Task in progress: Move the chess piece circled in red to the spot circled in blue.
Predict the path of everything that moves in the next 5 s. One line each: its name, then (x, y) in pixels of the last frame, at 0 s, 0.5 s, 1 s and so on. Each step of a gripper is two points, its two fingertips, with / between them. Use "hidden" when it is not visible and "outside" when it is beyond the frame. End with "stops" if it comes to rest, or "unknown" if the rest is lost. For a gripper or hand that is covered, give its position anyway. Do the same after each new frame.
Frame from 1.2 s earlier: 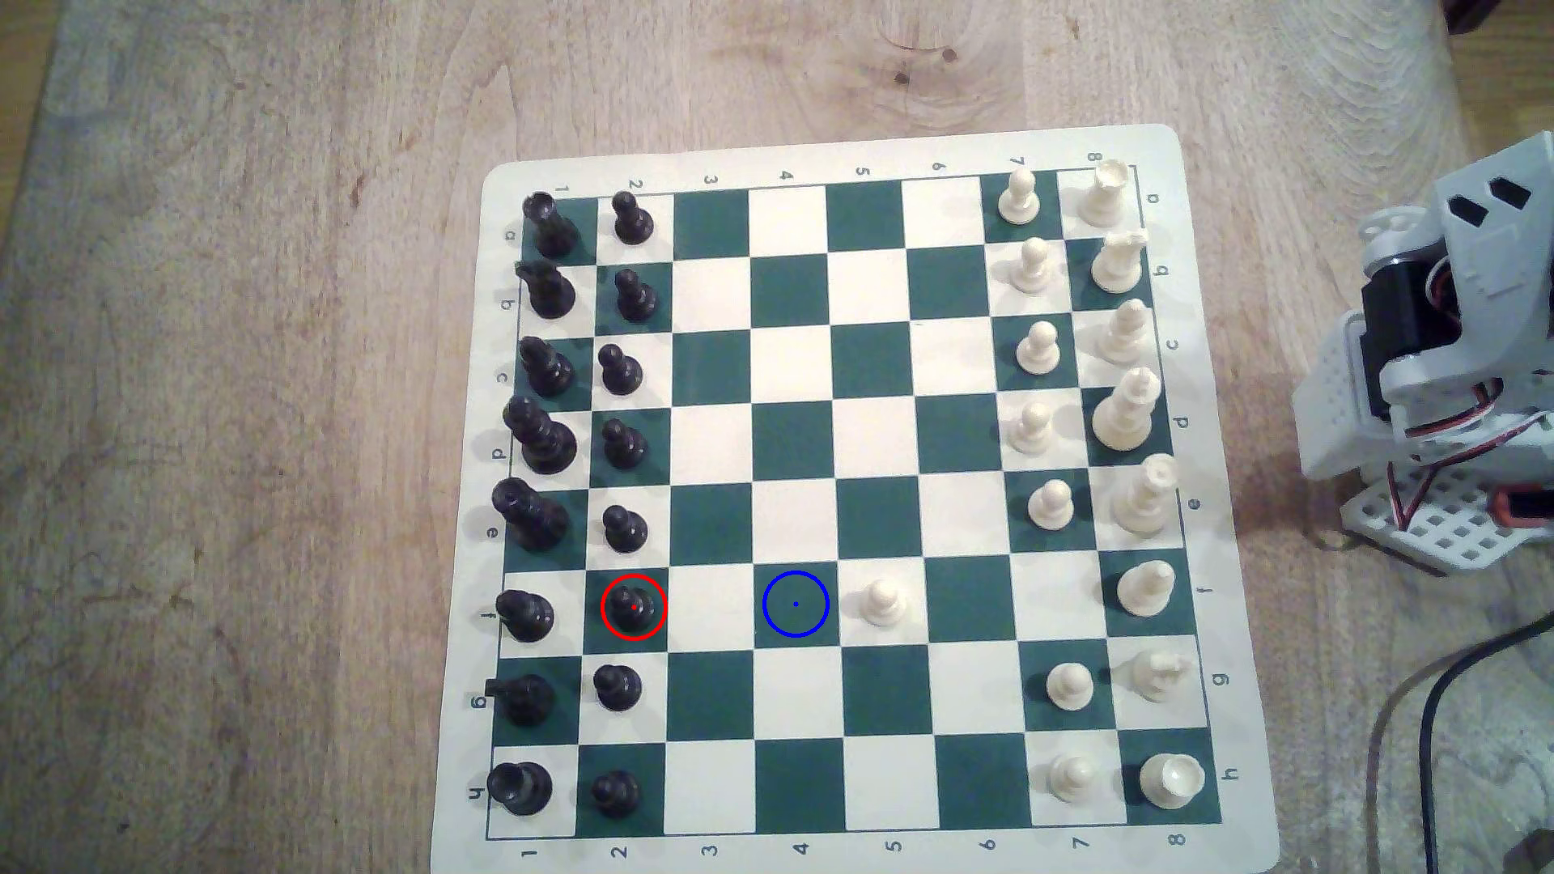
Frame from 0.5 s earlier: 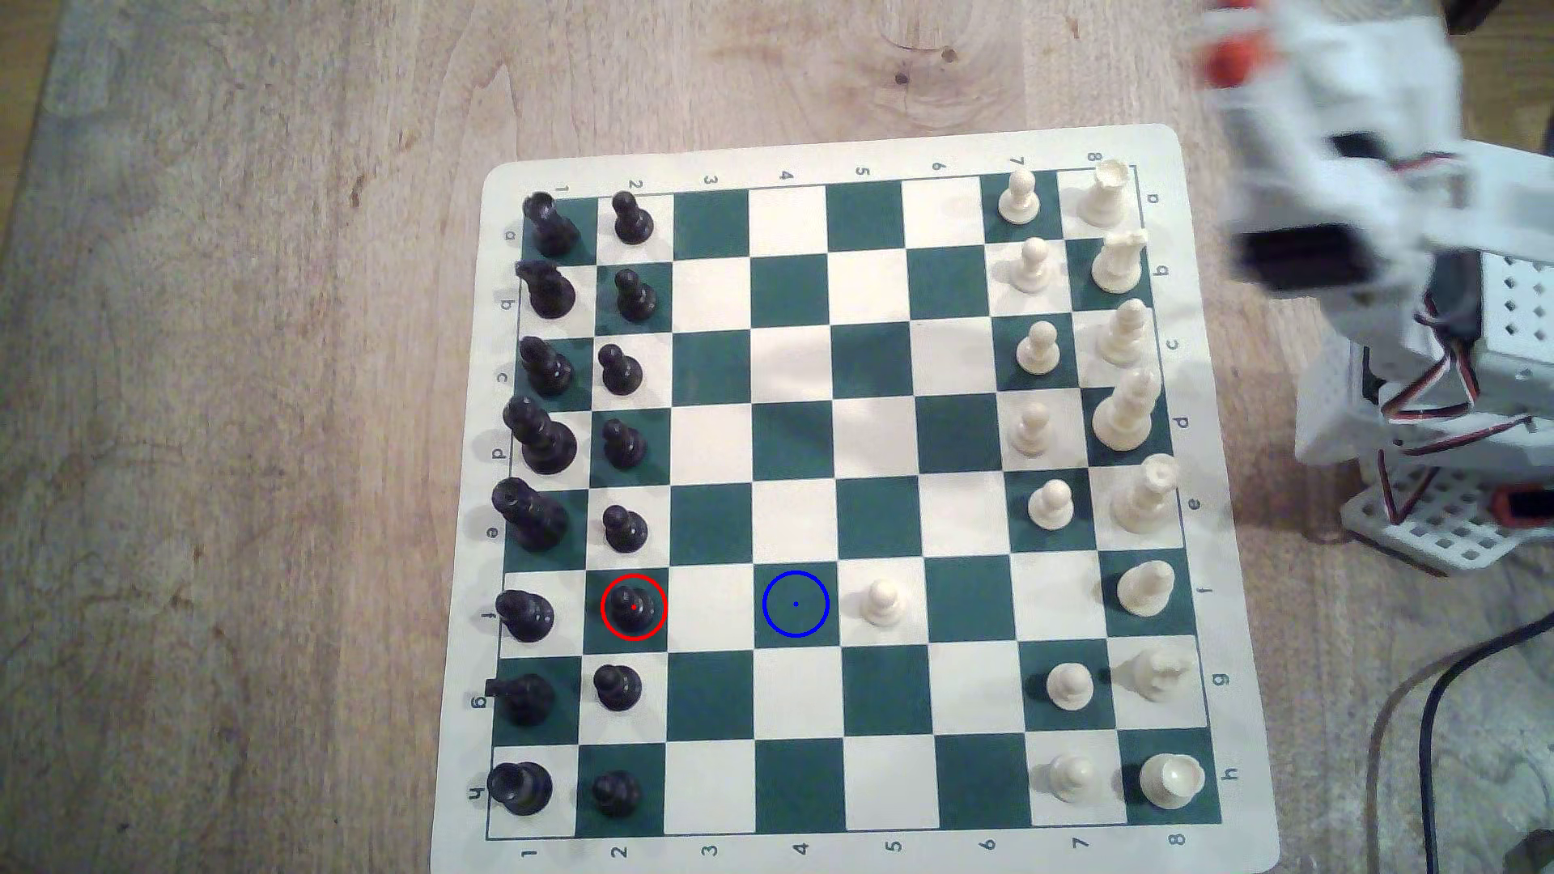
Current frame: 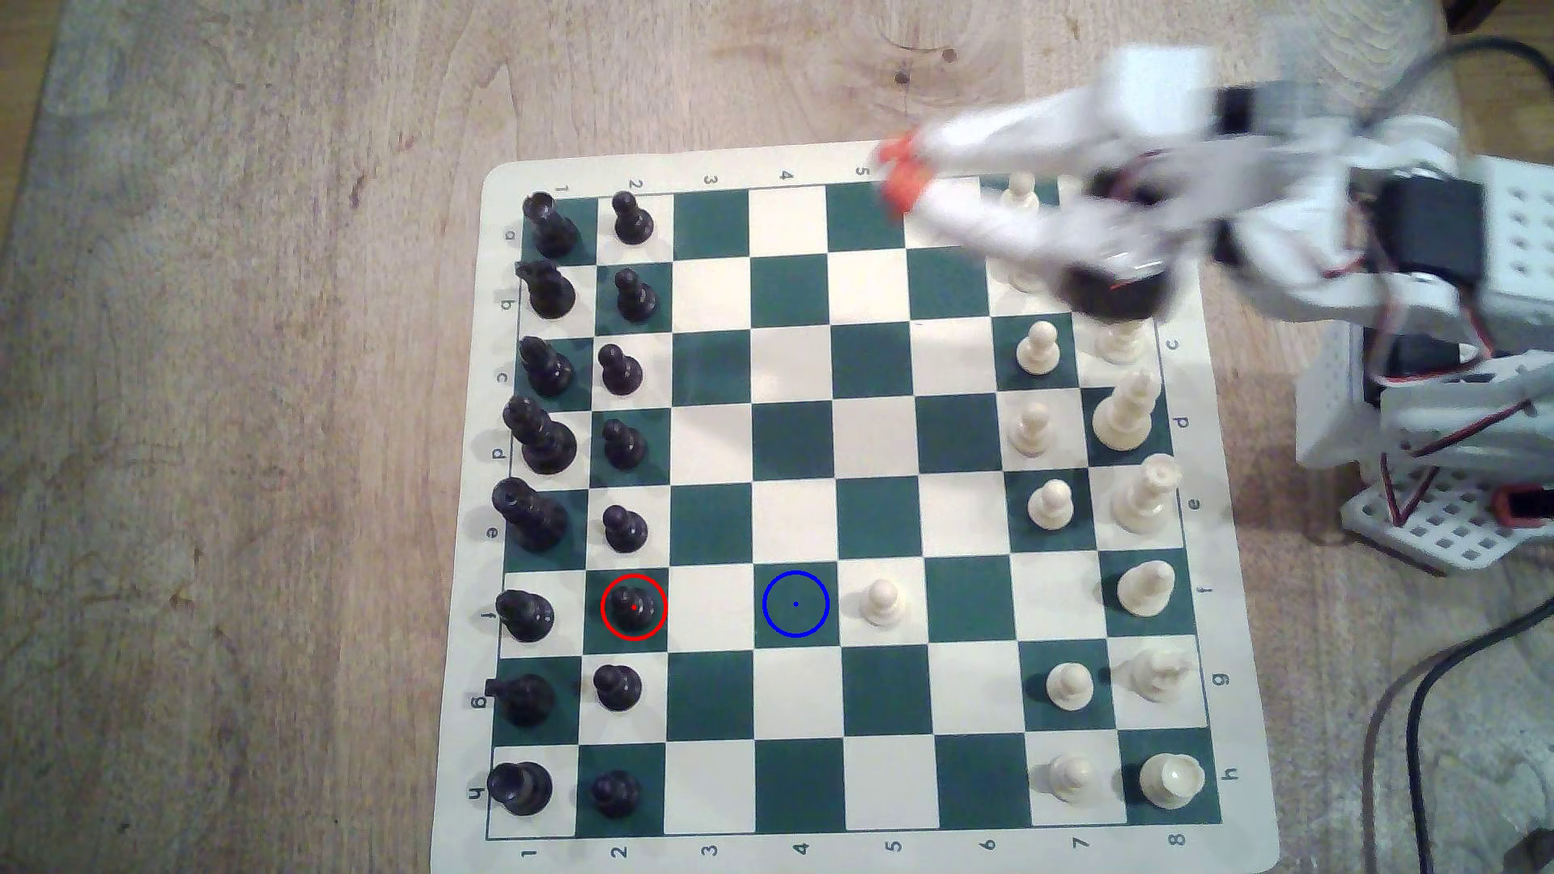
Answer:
gripper: (861, 167)/(861, 167) (741, 372)/(741, 372) (689, 462)/(688, 474) (655, 520)/(650, 571) (628, 540)/(623, 592) (621, 553)/(617, 602) (615, 558)/(611, 606) (618, 586)/(616, 634) stops

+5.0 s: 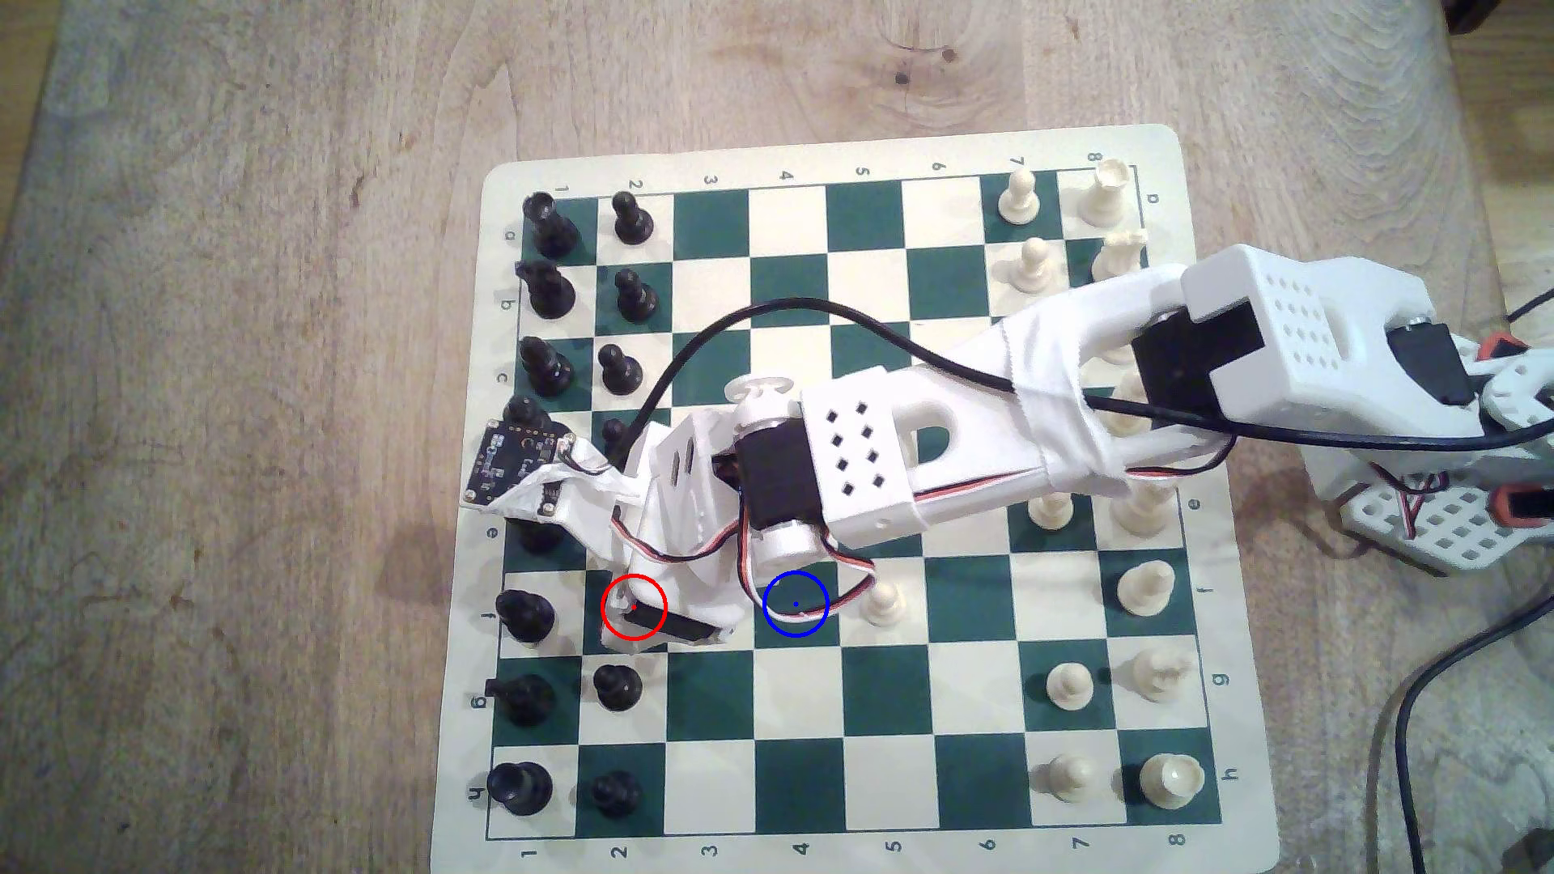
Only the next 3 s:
gripper: (619, 596)/(618, 626) (615, 596)/(614, 612) (609, 569)/(608, 584) (702, 578)/(703, 593) (755, 590)/(757, 605) (769, 579)/(771, 593) (767, 595)/(770, 610)

